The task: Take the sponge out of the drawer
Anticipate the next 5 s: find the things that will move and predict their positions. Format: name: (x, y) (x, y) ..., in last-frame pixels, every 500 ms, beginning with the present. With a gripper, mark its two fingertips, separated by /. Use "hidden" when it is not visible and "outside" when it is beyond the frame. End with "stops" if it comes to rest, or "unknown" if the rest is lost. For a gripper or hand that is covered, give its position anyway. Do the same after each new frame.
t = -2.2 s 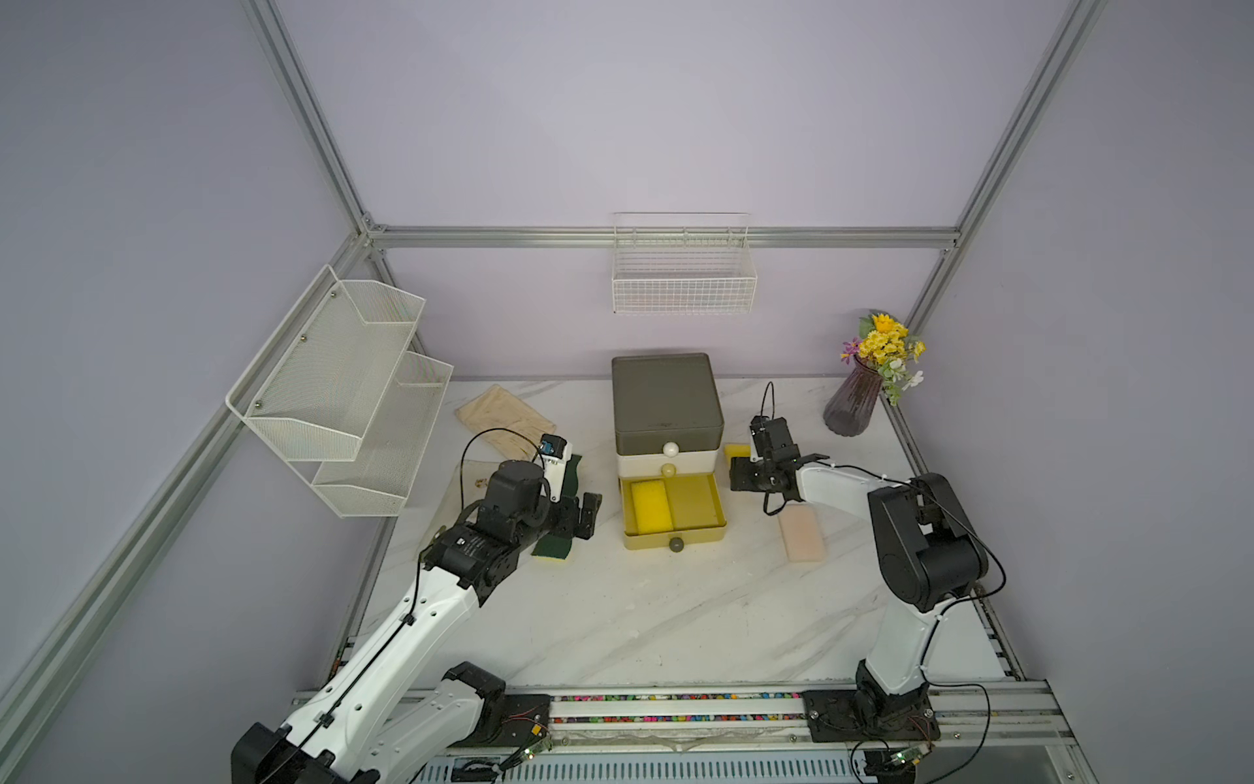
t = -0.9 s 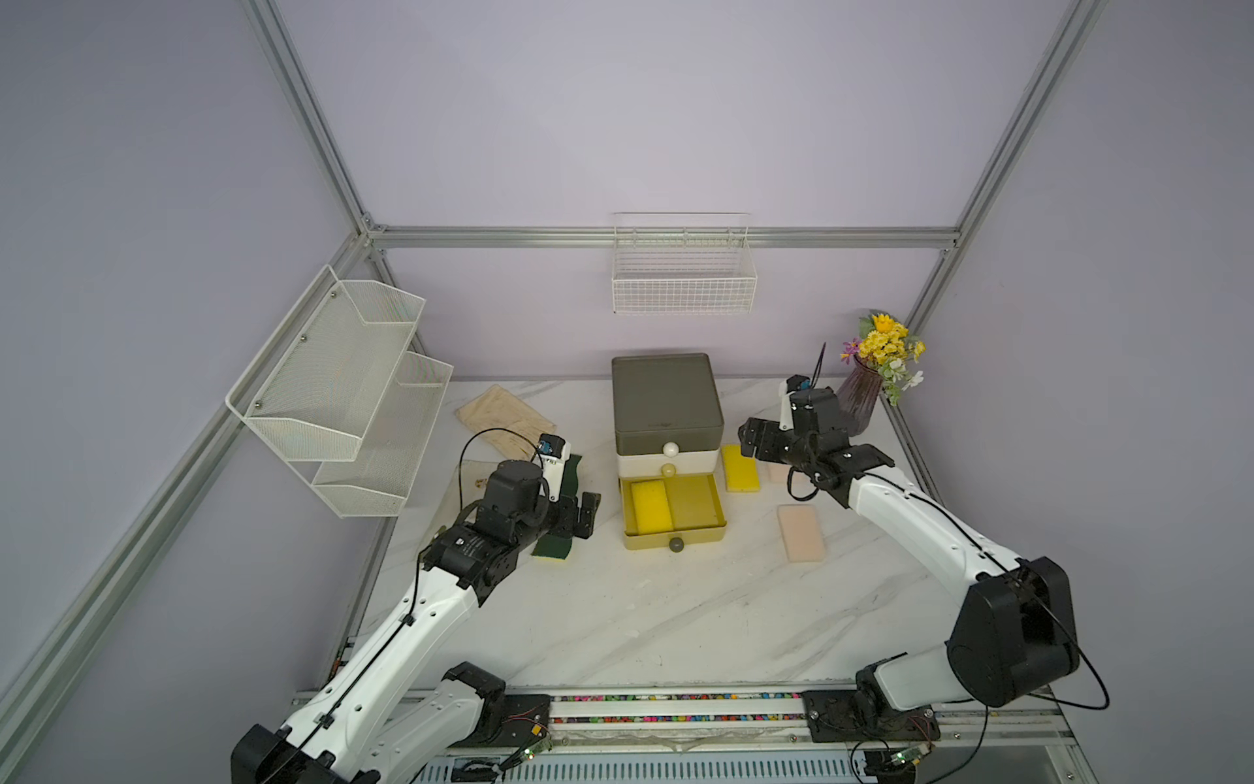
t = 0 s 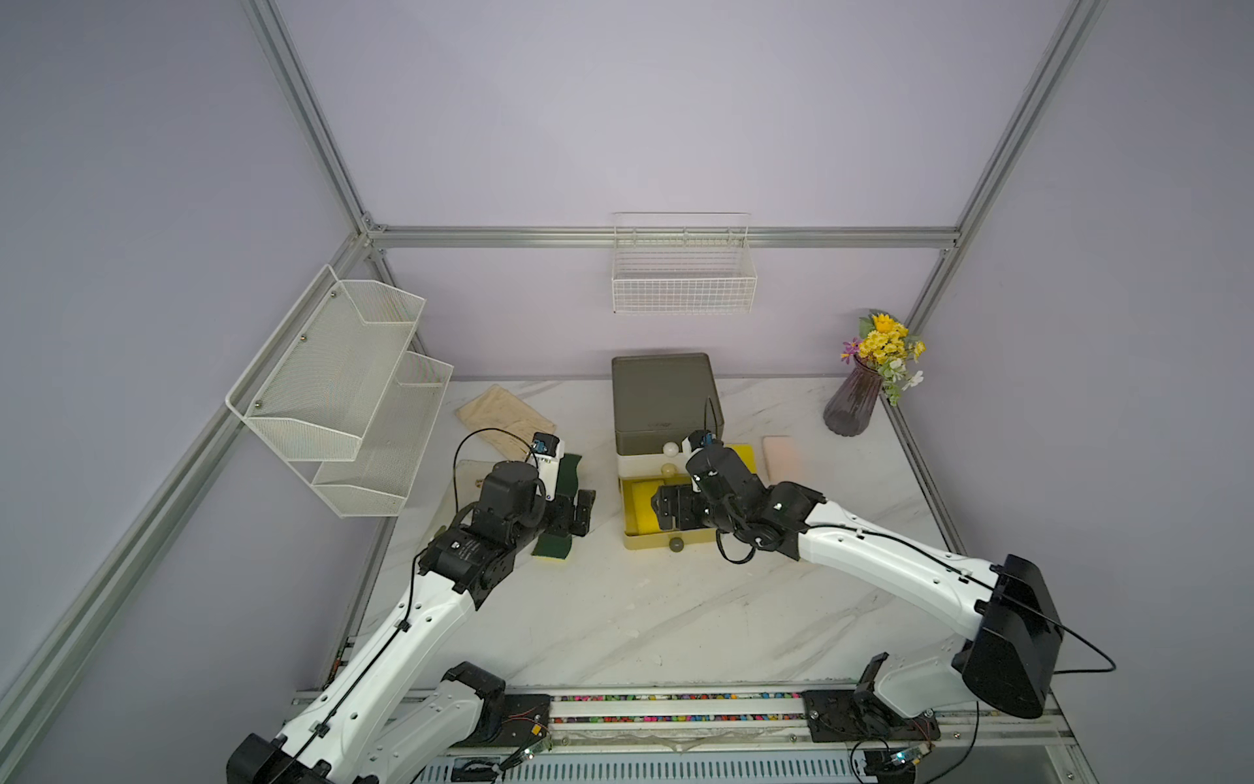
robot's right gripper: (653, 501)/(698, 497) (641, 516)/(686, 510) (635, 519)/(679, 513) (629, 518)/(672, 512) (628, 515)/(669, 509) (633, 514)/(669, 508) (636, 515)/(666, 509) (638, 502)/(665, 498) (640, 501)/(666, 496) (638, 497)/(663, 491) (667, 510)/(693, 504)

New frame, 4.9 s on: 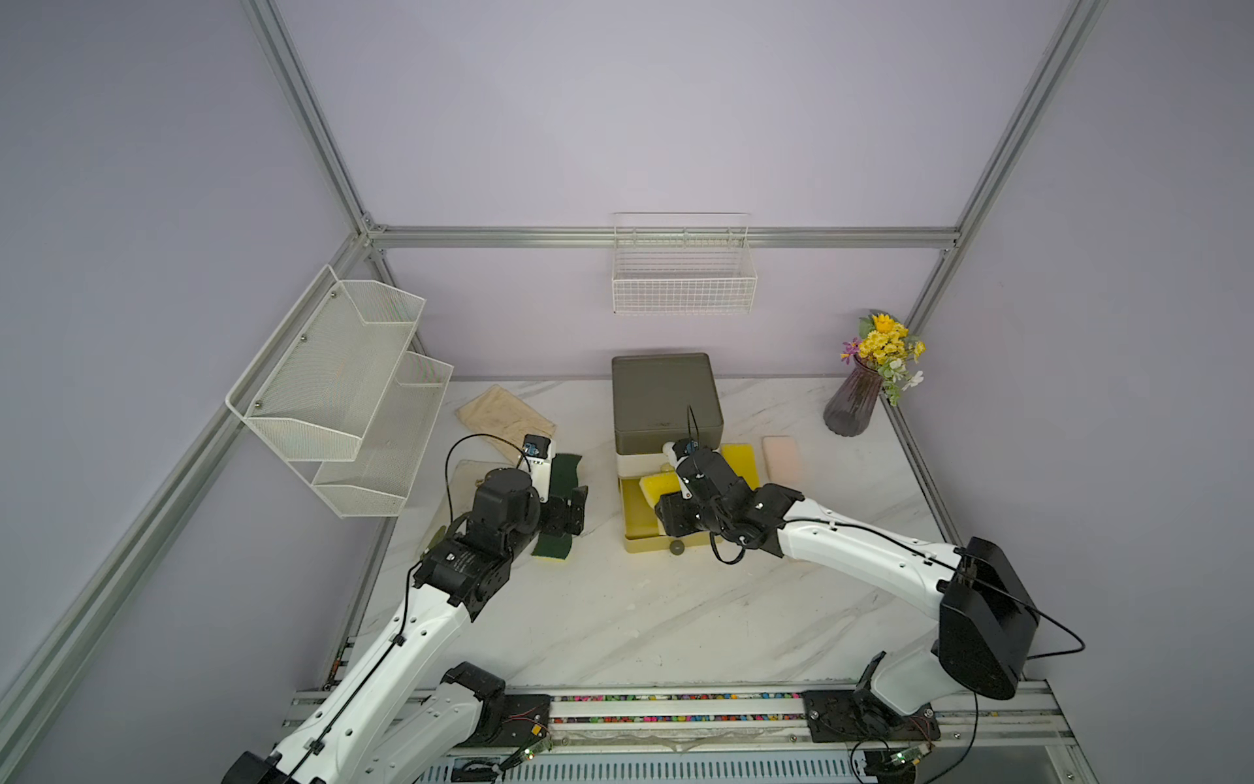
yellow sponge: (666, 496) (704, 507) (741, 517) (751, 522) stops
robot's left gripper: (534, 478)/(586, 490) (534, 478)/(587, 490) (532, 477)/(585, 488) (532, 476)/(585, 488) (533, 476)/(586, 488) (533, 476)/(586, 488) (534, 477)/(587, 489) (553, 483)/(600, 495) (591, 535)/(631, 542) (625, 553)/(668, 564) (639, 560)/(681, 567)
robot's right gripper: (657, 509)/(683, 503) (705, 505)/(731, 504) (729, 518)/(757, 519) (743, 522)/(773, 525) (737, 530)/(767, 531) (731, 535)/(772, 536) (731, 506)/(772, 509) (713, 502)/(746, 505) (714, 515)/(742, 520) (707, 526)/(736, 533) (697, 530)/(724, 537)

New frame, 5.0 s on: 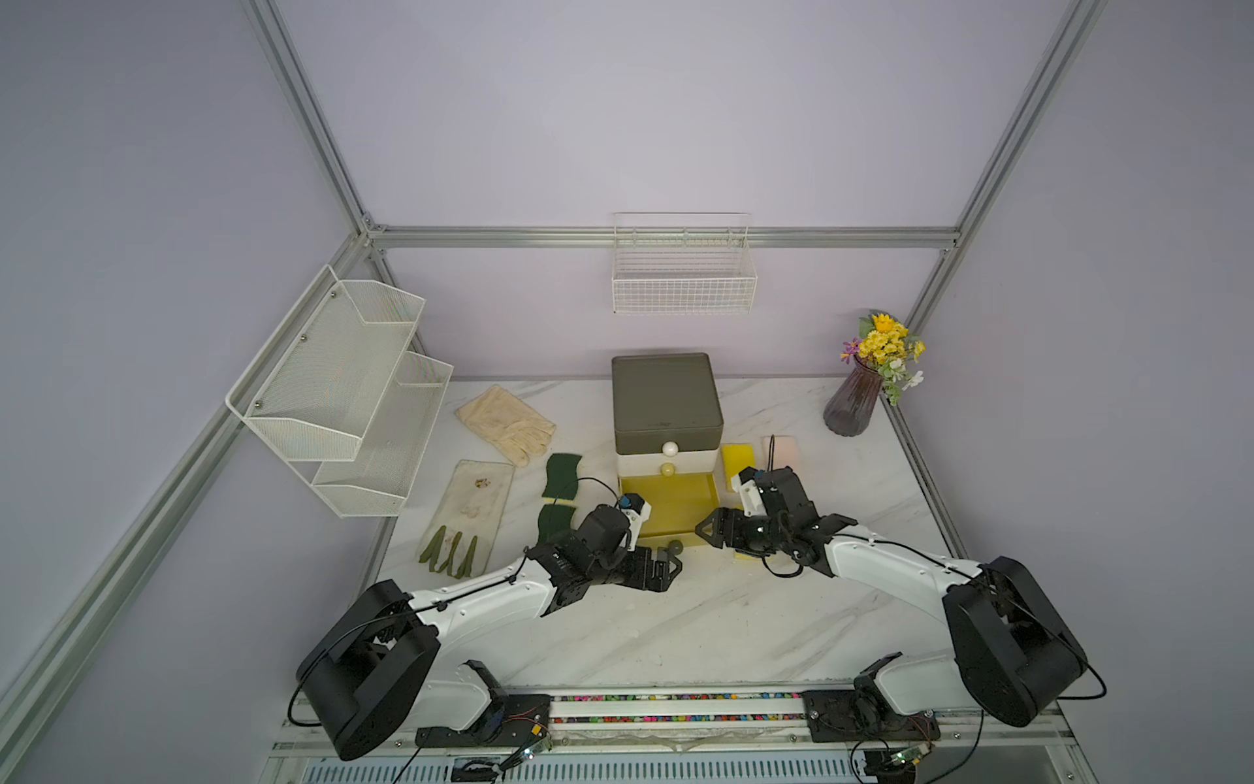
yellow drawer with knob: (672, 512) (670, 506) (670, 496) (670, 485) (669, 475) stops
robot's left gripper: (639, 560)/(681, 567) (635, 543)/(675, 547) (629, 532)/(669, 535) (631, 518)/(670, 523) (630, 509)/(669, 514) (605, 500)/(647, 506) (592, 503)/(636, 509) stops
robot's right gripper: (697, 530)/(724, 537) (691, 526)/(715, 535) (684, 518)/(708, 526) (678, 503)/(701, 509) (674, 492)/(698, 496) (672, 488)/(694, 491) (656, 498)/(679, 500) (651, 501)/(672, 506) (659, 494)/(674, 502) (660, 488)/(673, 500) (661, 478)/(671, 494)

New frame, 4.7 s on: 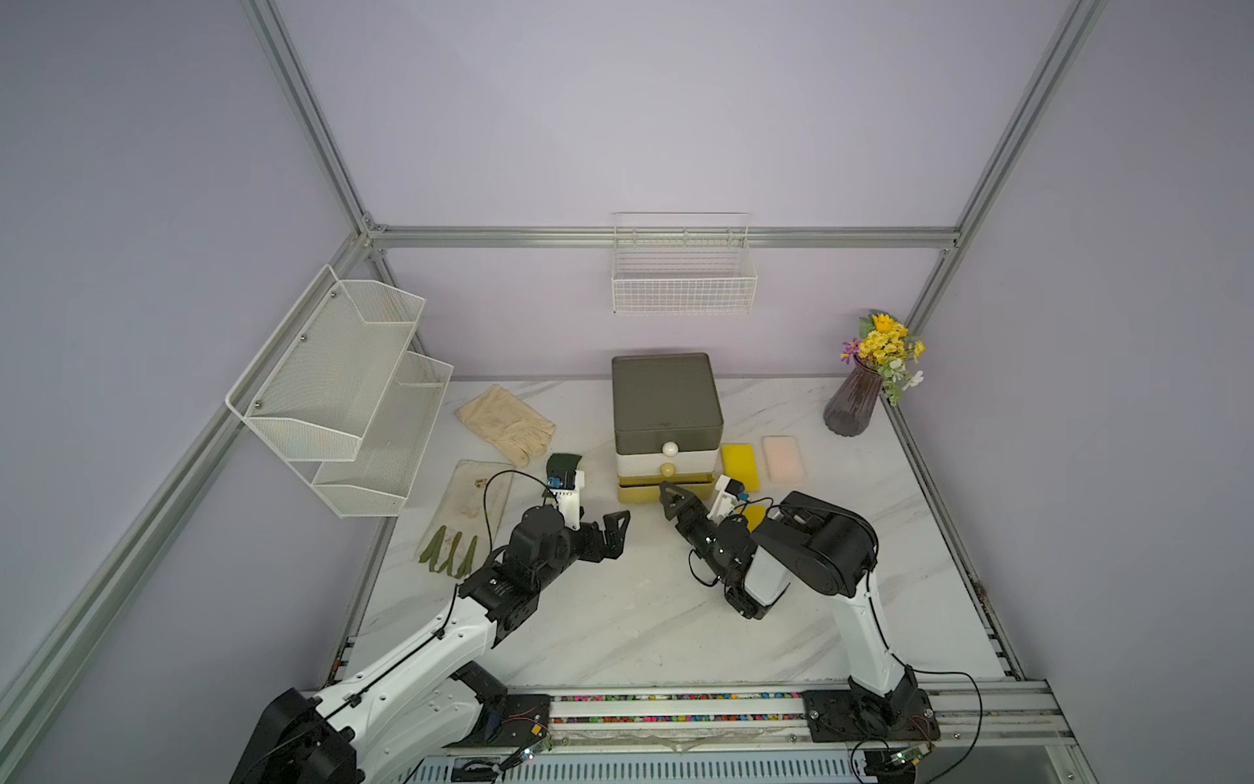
robot's left gripper: (584, 509)/(628, 514) (581, 511)/(626, 516) (578, 512)/(623, 517) (581, 518)/(622, 520) (617, 509)/(639, 508) (644, 499)/(665, 504) (649, 494)/(666, 498) (655, 493)/(665, 495) (647, 495)/(673, 498) (610, 487)/(655, 491) (515, 466)/(571, 464)
robot's right gripper: (662, 484)/(674, 498) (658, 475)/(667, 492) (667, 480)/(675, 498) (684, 469)/(692, 485) (706, 460)/(723, 475) (744, 449)/(769, 464) (743, 459)/(770, 474) (747, 462)/(773, 477) (747, 463)/(775, 478) (753, 451)/(788, 465) (790, 417)/(833, 435)

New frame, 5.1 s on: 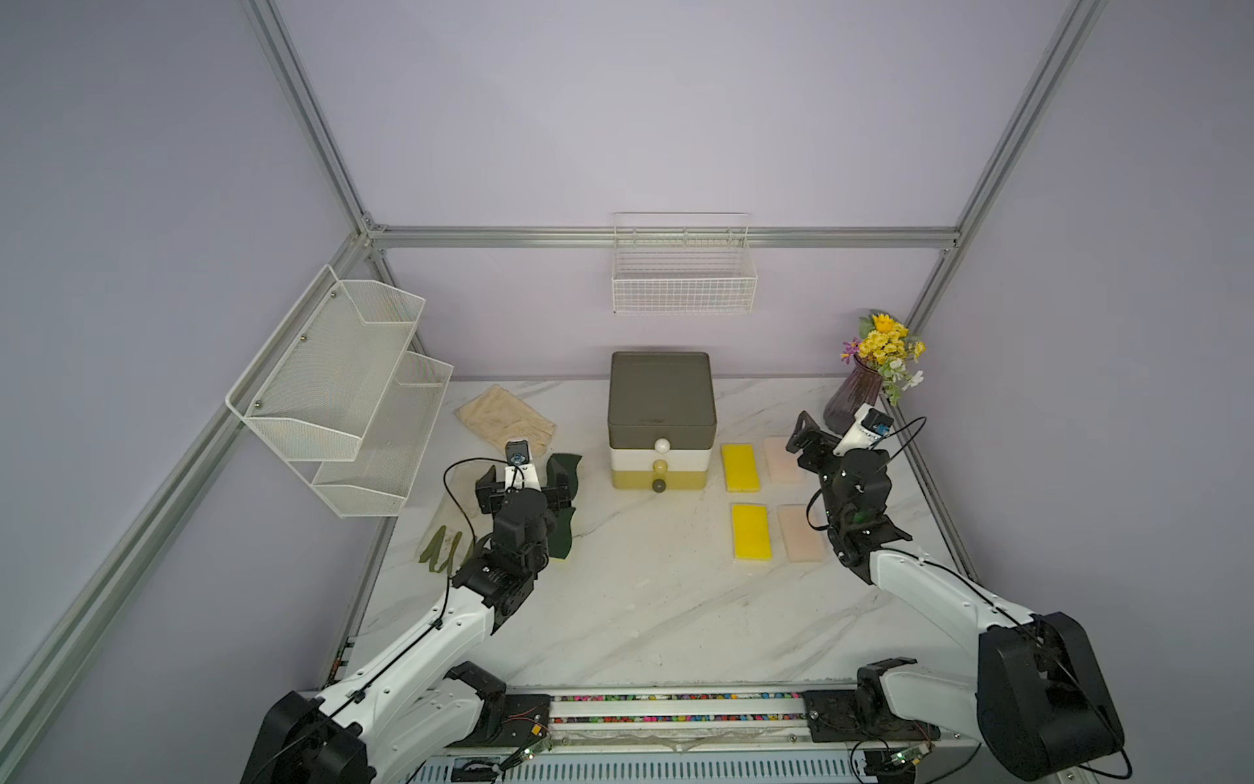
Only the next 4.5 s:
robot's left gripper: (496, 467)/(553, 461) (461, 488)/(513, 478) stops

